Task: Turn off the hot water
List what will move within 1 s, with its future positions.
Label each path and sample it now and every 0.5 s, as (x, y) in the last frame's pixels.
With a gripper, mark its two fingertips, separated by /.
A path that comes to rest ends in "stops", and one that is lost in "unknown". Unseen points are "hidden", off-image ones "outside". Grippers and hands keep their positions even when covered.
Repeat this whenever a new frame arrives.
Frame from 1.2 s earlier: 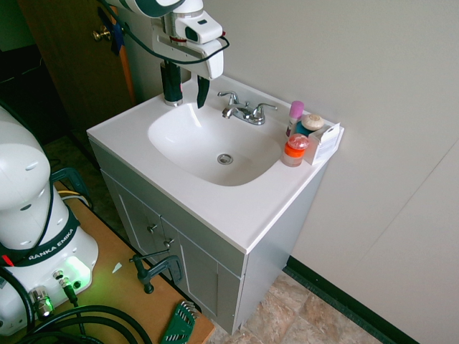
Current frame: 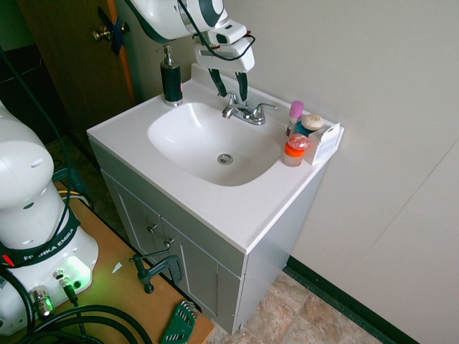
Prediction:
robot gripper with dark fingers: (224, 96)/(244, 100) (224, 95)/(243, 99) (214, 96)/(233, 102)

